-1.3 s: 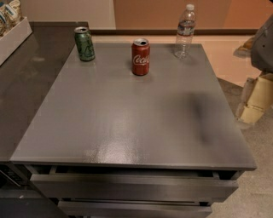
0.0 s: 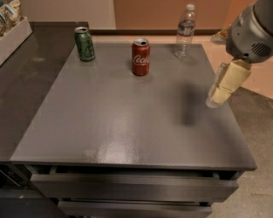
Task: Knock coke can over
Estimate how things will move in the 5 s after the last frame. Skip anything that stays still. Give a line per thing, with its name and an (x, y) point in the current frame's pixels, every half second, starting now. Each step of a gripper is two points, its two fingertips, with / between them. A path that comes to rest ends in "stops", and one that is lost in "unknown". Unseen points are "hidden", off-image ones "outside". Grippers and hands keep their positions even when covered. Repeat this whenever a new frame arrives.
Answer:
robot gripper: (212, 104)/(213, 40) (196, 94)/(199, 35) (180, 85)/(186, 31) (165, 77)/(176, 29) (155, 71)/(169, 31) (148, 67)/(164, 34) (142, 64)/(157, 37) (138, 64)/(152, 38) (134, 63)/(145, 41) (134, 60)/(140, 47) (134, 58)/(138, 48)

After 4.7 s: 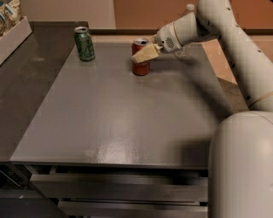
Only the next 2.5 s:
red Coca-Cola can: (141, 57) (141, 56) (146, 55) (152, 60) (157, 65) (156, 72)
robot gripper: (134, 59)/(138, 49) (135, 59)/(139, 48) (141, 60)/(144, 49) (148, 67)/(150, 53) (152, 73)/(153, 59) (153, 81)/(153, 67)

